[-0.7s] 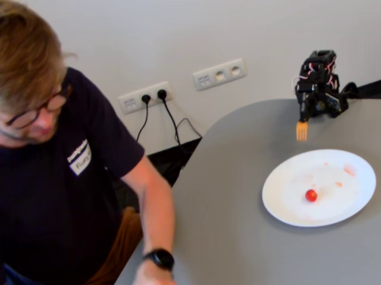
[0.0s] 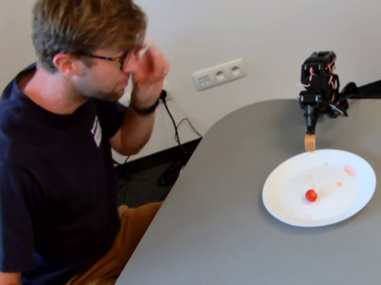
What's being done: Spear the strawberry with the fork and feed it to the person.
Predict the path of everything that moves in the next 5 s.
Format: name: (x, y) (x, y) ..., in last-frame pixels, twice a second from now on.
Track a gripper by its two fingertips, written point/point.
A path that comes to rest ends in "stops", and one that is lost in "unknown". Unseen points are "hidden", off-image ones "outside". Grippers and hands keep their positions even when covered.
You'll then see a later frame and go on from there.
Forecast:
red strawberry: (311, 195) (311, 195) (311, 195) (312, 194) (312, 192) (313, 191) (277, 158) (232, 118) hidden hidden hidden
small wooden fork: (310, 141) (312, 136) (313, 131) (313, 144) (312, 162) (311, 179) (278, 151) (237, 111) (200, 89) (165, 72) (179, 68)
black robot gripper: (308, 134)/(314, 134) (309, 128)/(315, 128) (310, 122)/(316, 122) (310, 136)/(316, 136) (309, 155)/(315, 154) (307, 174)/(314, 173) (276, 145)/(282, 146) (236, 103)/(242, 106) (202, 83)/(206, 87) (168, 67)/(170, 74) (184, 62)/(187, 68)

